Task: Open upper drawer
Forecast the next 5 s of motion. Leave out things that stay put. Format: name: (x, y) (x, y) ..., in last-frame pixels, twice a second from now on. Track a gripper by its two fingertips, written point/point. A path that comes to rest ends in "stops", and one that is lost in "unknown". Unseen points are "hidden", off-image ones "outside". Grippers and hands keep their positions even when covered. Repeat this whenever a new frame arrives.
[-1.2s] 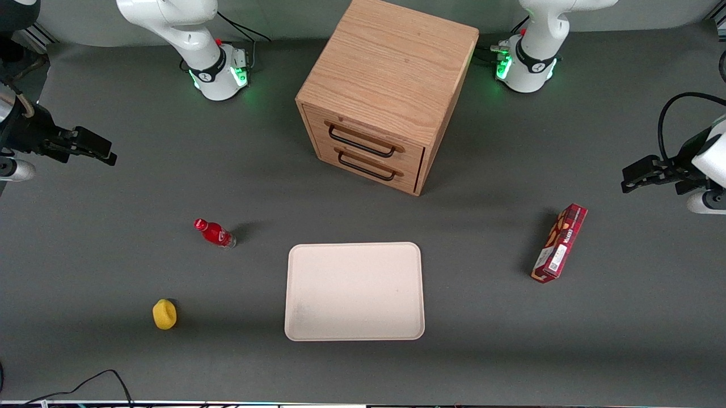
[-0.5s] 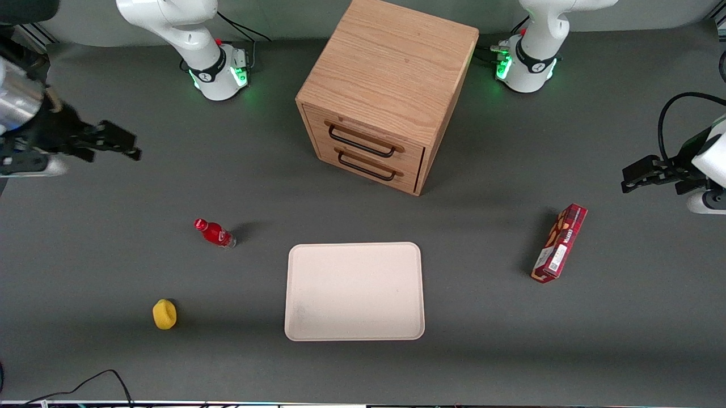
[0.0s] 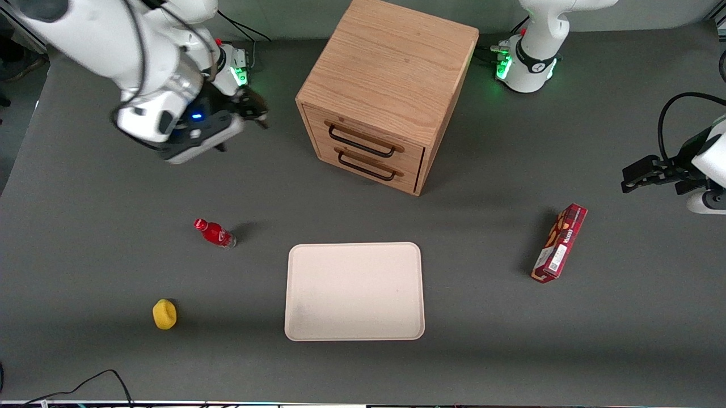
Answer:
wooden upper drawer: (382, 97) (382, 97) (382, 97) (382, 97) (382, 97) (382, 97) (379, 106) (371, 122) (366, 135) (359, 150) (351, 166)
gripper: (227, 147)/(266, 126) (310, 170)/(334, 137) (337, 173)/(352, 138) (343, 173)/(357, 139) (347, 177)/(360, 144) (349, 179)/(361, 146) (347, 186)/(359, 153) (332, 207)/(345, 174) (322, 221)/(337, 188) (312, 240)/(329, 206) (298, 258)/(315, 225)

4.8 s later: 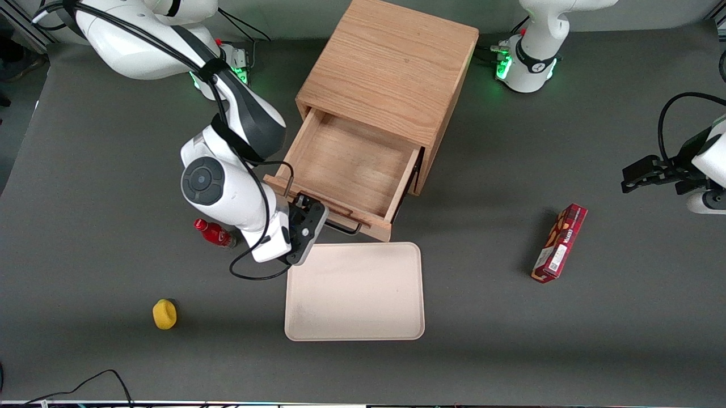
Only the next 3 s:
wooden upper drawer: (353, 162) (346, 175) (344, 181) stops
gripper: (301, 253)/(319, 219) (292, 266)/(311, 232) (287, 273)/(306, 239) (287, 274)/(309, 238) (178, 263)/(209, 227) (110, 202)/(150, 186) (93, 151)/(134, 153)

